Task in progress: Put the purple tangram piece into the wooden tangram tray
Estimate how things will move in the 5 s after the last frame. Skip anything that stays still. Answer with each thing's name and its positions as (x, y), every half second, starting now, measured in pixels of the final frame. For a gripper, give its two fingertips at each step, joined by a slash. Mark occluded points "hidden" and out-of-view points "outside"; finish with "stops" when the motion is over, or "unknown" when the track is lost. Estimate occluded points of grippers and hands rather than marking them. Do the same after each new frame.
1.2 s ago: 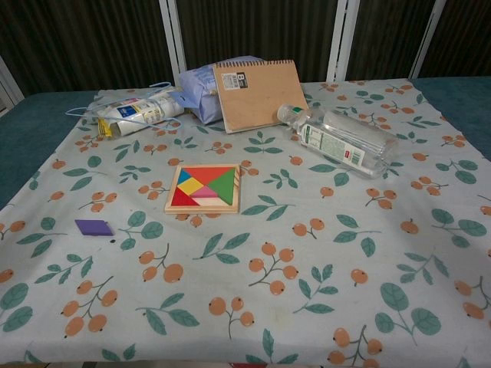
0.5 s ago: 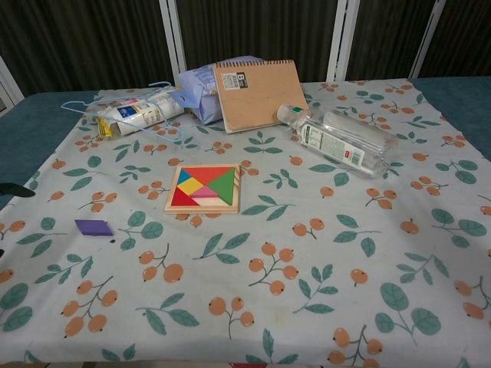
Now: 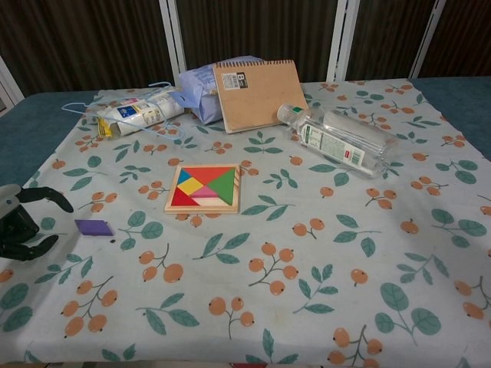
purple parallelogram tangram piece: (94, 228) (94, 228) (98, 224) (127, 200) (192, 172) (209, 184) (215, 192) (212, 197) stops
black two-finger gripper: (72, 211)/(58, 237) (90, 216)/(80, 239) (98, 215)/(93, 232) (126, 192)/(123, 209) (189, 164)/(189, 180) (206, 176)/(207, 192) (213, 183)/(213, 199) (212, 184)/(210, 201) (226, 186)/(225, 206) (245, 189)/(242, 212) (230, 196)/(228, 214)

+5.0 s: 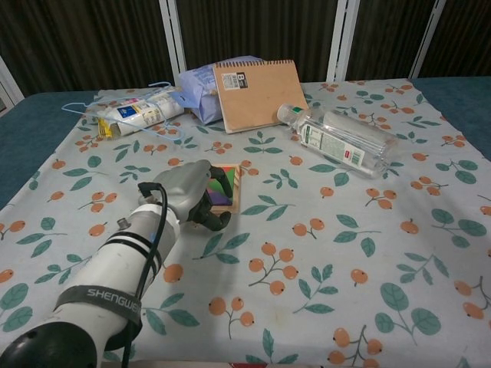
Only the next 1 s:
black two-finger gripper: (230, 196)/(228, 214) (230, 183)/(226, 204) (132, 159)/(113, 217)

